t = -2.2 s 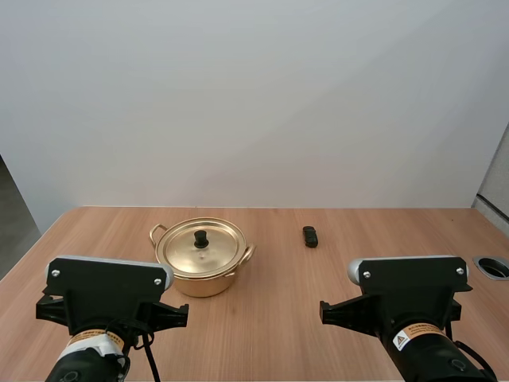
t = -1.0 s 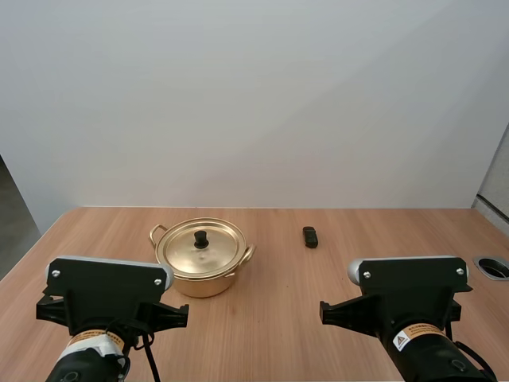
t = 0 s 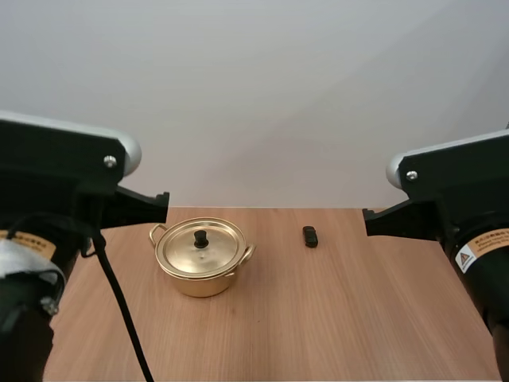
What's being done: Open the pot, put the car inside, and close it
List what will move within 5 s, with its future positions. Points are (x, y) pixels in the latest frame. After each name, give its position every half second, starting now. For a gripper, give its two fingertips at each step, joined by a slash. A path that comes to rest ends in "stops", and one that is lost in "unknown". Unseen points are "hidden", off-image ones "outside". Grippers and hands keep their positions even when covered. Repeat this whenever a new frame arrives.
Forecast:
gold pot lid with black knob: (200, 247) (200, 247) (200, 247) (200, 247) (192, 166) (185, 85) (177, 5) (171, 0) (171, 1) (174, 2) (176, 4)
robot's left gripper: (89, 145)/(89, 145) (154, 96)/(161, 99) (179, 170)/(207, 182) (186, 223)/(212, 230) (197, 235)/(208, 239) (204, 155)/(217, 159) outside outside outside outside outside
robot's right gripper: (432, 165)/(432, 165) (389, 204)/(389, 204) (383, 208)/(383, 208) (387, 210)/(387, 210) (389, 211)/(389, 211) (366, 199)/(366, 199) (322, 140)/(359, 134) (314, 190)/(342, 187) (297, 232)/(322, 227) (301, 240)/(325, 235) (302, 239)/(323, 234)

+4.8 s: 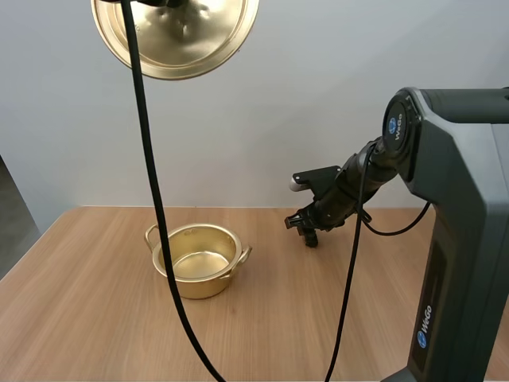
gold pot lid with black knob: (175, 3) (177, 6) (177, 3) (172, 33) (166, 63) (176, 140) (188, 209) (195, 244) (196, 249) stops
small black toy car: (310, 236) (312, 236) (282, 194) (249, 229) (217, 264) (204, 278) (204, 278) hidden hidden hidden hidden
robot's left gripper: outside outside outside outside outside (169, 143)/(184, 149) (191, 209)/(202, 214) (197, 234)/(207, 239) (187, 232)/(213, 243) (178, 168)/(211, 184) (162, 181)/(207, 193)
robot's right gripper: (301, 234)/(322, 229) (305, 236)/(319, 233) (263, 193)/(277, 190) (193, 240)/(206, 232) (205, 234)/(207, 233) (291, 160)/(292, 160) (349, 141)/(349, 141) (349, 141)/(349, 141) (349, 142)/(349, 142) (346, 140)/(346, 140) (328, 153)/(328, 153)

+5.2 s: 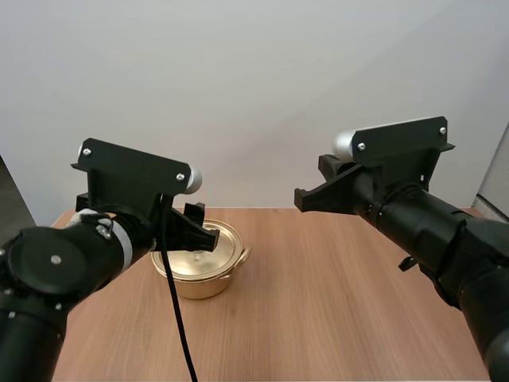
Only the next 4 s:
robot's left gripper: (151, 197)/(199, 209) (134, 225)/(187, 237) (120, 257)/(172, 267) (126, 282)/(174, 271) (133, 308)/(177, 291) (158, 300)/(158, 300) (159, 292)/(159, 292) (158, 277)/(158, 277) (158, 276)/(158, 276)
robot's right gripper: (325, 162)/(325, 162) (374, 141)/(374, 141) (351, 212)/(351, 212) (342, 271)/(342, 271) (353, 283)/(353, 283) (364, 282)/(364, 282) stops

